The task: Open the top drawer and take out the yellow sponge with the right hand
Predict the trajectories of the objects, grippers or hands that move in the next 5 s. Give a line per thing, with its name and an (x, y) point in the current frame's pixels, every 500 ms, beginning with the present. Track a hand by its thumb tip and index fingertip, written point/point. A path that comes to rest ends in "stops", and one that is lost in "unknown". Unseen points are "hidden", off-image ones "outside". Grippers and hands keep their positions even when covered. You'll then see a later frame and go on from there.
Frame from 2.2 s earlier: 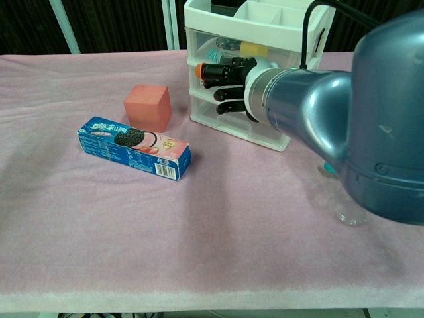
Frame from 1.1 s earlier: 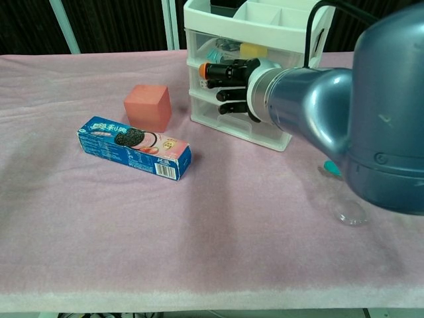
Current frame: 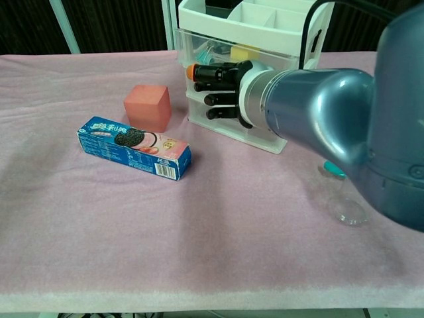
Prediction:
five-fingered robot hand: (189, 71)/(213, 75) (176, 83)/(195, 77) (178, 77)/(188, 58) (197, 74)/(199, 47) (211, 79)/(209, 47) (210, 75)/(206, 36) (206, 76)/(199, 33) (195, 79)/(186, 36) (186, 80)/(179, 35) (185, 81)/(180, 35) (190, 81)/(185, 37)

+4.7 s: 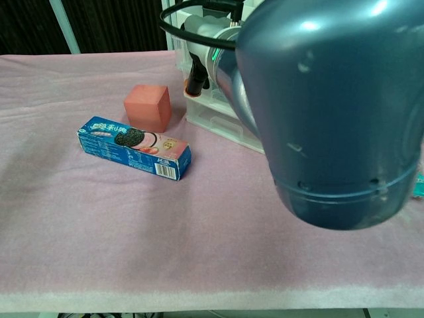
yellow sponge: hidden hidden hidden hidden (228, 81) (224, 86) (221, 90) stops
clear plastic top drawer: (240, 60) (240, 60) (240, 63) (232, 70) (226, 76) (221, 81) (218, 85) stops
five-fingered robot hand: (187, 81)/(183, 36) (193, 81)/(186, 38) (193, 81)/(186, 44) (184, 78)/(179, 55) (177, 77)/(173, 63) (171, 82)/(167, 69) (163, 85)/(157, 64) (169, 85)/(153, 32) (189, 77)/(162, 17) (213, 75)/(177, 29) (232, 82)/(191, 44)

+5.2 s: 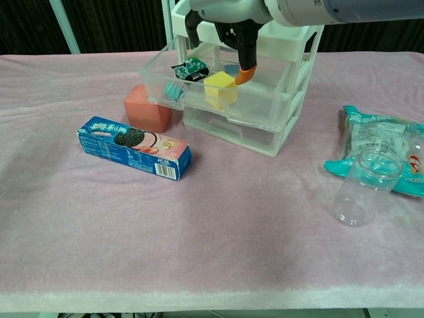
yellow sponge: (221, 91) (221, 91) (221, 92) (222, 93) (226, 71) (261, 11) hidden hidden hidden (398, 125) (366, 155)
five-fingered robot hand: (237, 83)/(196, 47) (242, 95)/(210, 68) (240, 101)/(212, 77) (229, 96)/(214, 79) (235, 72)/(219, 56) (272, 9)/(255, 0) outside outside outside (410, 125)/(390, 104) (415, 121)/(380, 72)

